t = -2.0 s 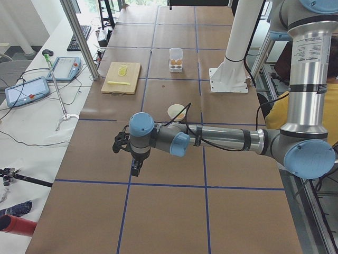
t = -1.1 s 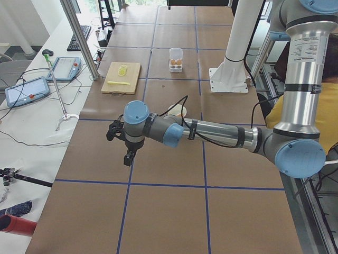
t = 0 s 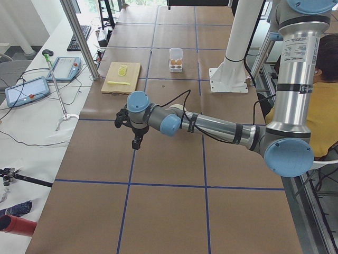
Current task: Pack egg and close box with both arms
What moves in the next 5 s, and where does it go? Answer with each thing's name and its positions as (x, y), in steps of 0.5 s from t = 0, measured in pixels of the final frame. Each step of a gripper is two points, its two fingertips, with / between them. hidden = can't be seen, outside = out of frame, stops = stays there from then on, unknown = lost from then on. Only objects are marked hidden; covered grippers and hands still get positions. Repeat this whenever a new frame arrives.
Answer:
robot's left gripper: (146, 137)/(150, 122) (154, 126)/(155, 112) (159, 122)/(160, 109) (166, 118)/(165, 106) (163, 117)/(164, 106) (165, 114)/(166, 103) (168, 111)/(170, 101) (170, 113)/(171, 104) (174, 117)/(173, 108) (177, 117)/(176, 109) (179, 117)/(177, 110)

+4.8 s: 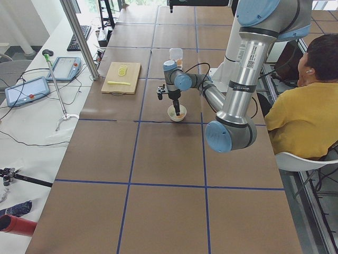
brown egg: (180, 115) (180, 115) (180, 115) (180, 115) (181, 114) (182, 112) (179, 103) (173, 87) (170, 76) (171, 71) (173, 66)
robot's left gripper: (178, 116)/(177, 109) (179, 117)/(178, 111) (180, 118)/(178, 111) (180, 119)/(179, 113) (181, 118)/(180, 114) (181, 113)/(180, 110) (176, 101)/(175, 97) (171, 84)/(171, 80) (169, 73)/(170, 68) (171, 67)/(172, 62) (174, 65)/(175, 60)

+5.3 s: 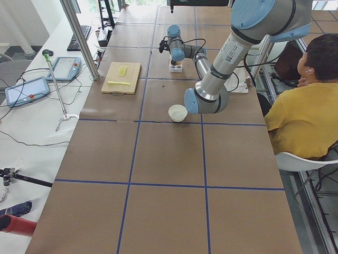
robot's left gripper: (175, 65)/(177, 60) (176, 64)/(178, 59) (176, 65)/(178, 60) (176, 65)/(177, 60) (175, 66)/(177, 61) (174, 65)/(176, 59) (173, 65)/(176, 56) (170, 67)/(173, 57) (161, 79)/(166, 69) (154, 95)/(159, 85) (149, 106)/(155, 95)
robot's right gripper: (173, 14)/(172, 10) (173, 14)/(172, 10) (173, 14)/(172, 10) (173, 14)/(172, 10) (173, 14)/(172, 10) (173, 14)/(172, 10) (172, 14)/(171, 10) (168, 13)/(166, 9) (165, 16)/(162, 12) (165, 21)/(161, 17) (167, 28)/(164, 24)

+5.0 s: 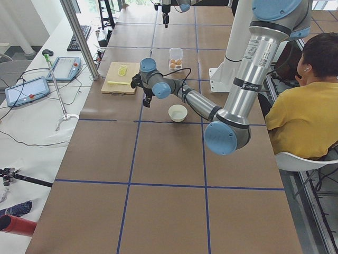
robot's left gripper: (149, 106)/(154, 96) (143, 113)/(149, 102) (143, 117)/(148, 105) (143, 117)/(148, 105) (143, 118)/(148, 105) (142, 121)/(147, 109) (135, 134)/(142, 121) (133, 153)/(140, 139) (146, 170)/(154, 155) (151, 175)/(159, 160) (150, 173)/(157, 158)
robot's right gripper: (167, 29)/(165, 25) (171, 40)/(170, 36) (173, 50)/(173, 45) (176, 57)/(176, 53) (174, 57)/(175, 52) (169, 51)/(170, 46) (166, 39)/(165, 34) (161, 29)/(160, 24) (158, 23)/(158, 18) stops

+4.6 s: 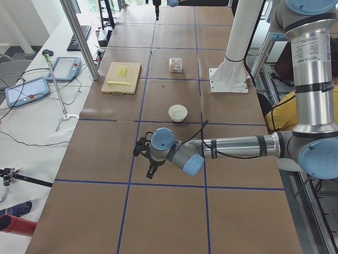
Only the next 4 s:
robot's left gripper: (151, 174)/(158, 159) (149, 173)/(157, 158) (148, 171)/(156, 157) (147, 171)/(155, 156) (147, 170)/(155, 156) (147, 171)/(155, 156) (148, 173)/(153, 157) (145, 171)/(149, 155) (145, 169)/(149, 153)
robot's right gripper: (158, 21)/(158, 17) (159, 21)/(159, 17) (159, 21)/(158, 17) (159, 21)/(158, 17) (159, 22)/(159, 17) (159, 22)/(158, 17) (160, 21)/(161, 16) (165, 19)/(166, 14) (168, 18)/(169, 13)

